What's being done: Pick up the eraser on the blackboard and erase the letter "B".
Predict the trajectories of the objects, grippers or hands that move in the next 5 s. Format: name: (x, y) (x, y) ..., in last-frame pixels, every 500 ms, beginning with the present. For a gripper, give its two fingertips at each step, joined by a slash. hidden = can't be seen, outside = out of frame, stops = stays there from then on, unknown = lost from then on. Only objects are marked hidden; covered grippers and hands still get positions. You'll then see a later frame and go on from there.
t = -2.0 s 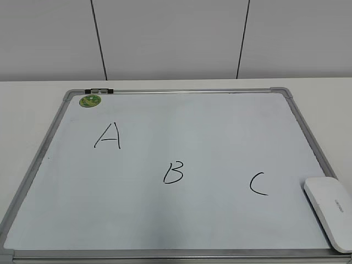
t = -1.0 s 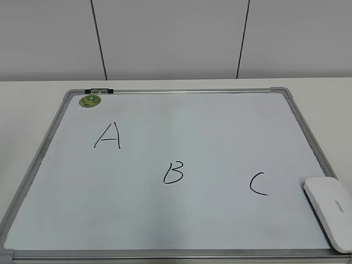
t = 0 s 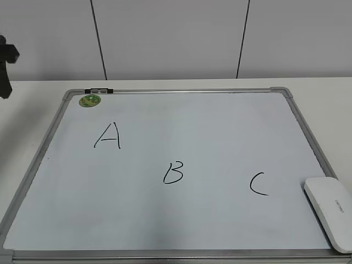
robot's left gripper: (3, 86)/(22, 86) (28, 128)/(44, 127) (39, 132)/(54, 132) (42, 140)/(56, 140) (44, 146)/(57, 146) (51, 148)/(56, 147) stops
robot's right gripper: outside outside outside outside outside outside outside outside outside outside (328, 215)/outside

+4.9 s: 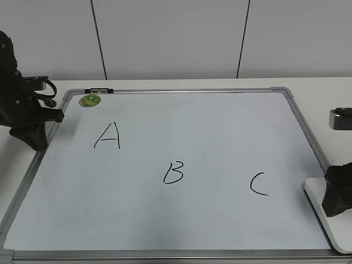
white board eraser: (333, 213) (333, 213) (333, 213) (333, 213) (335, 212) (291, 196) (246, 180) (206, 169) (190, 180) (175, 190) (172, 188)
robot's right gripper: (331, 213)/outside (320, 212)/outside (311, 209)/(347, 206) (315, 209)/(344, 207) (316, 208)/(345, 205) (302, 166)/(330, 163) (218, 153)/(242, 145) (187, 167)/(209, 158) (175, 174)/(196, 163) (147, 195)/(169, 180) (146, 195)/(169, 178)

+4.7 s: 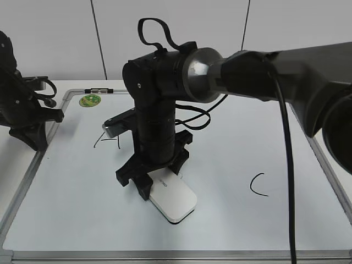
white board eraser: (169, 194) (174, 185) (203, 157) (235, 128) (297, 119) (313, 139) (311, 142) (310, 139) (306, 144) stops
robot's left gripper: (55, 147)/(57, 147) (55, 147)/(58, 147) (56, 147)/(58, 147) (56, 147)/(58, 147) (56, 148)/(58, 147) (56, 148)/(58, 147) (56, 148)/(58, 147) (56, 148)/(58, 147) (56, 148)/(58, 148) (54, 145)/(60, 145) (32, 126)/(61, 124)
robot's right gripper: (142, 200)/(165, 183) (150, 189)/(173, 173) (183, 160)/(205, 150) (214, 132)/(235, 123) (295, 111)/(321, 109) (292, 132)/(317, 131) (298, 141)/(323, 139) (293, 135)/(317, 133) (287, 143)/(311, 142) (284, 136)/(314, 135) (283, 119)/(311, 120)

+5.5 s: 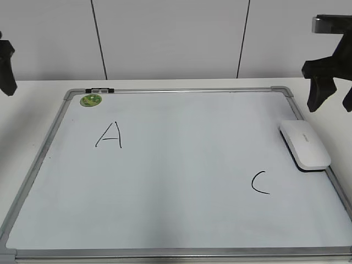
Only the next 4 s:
robot's left gripper: outside/(32, 88) outside outside outside outside outside outside outside outside
robot's right gripper: (311, 108)/(341, 108) (336, 134)/outside outside outside outside outside outside outside outside

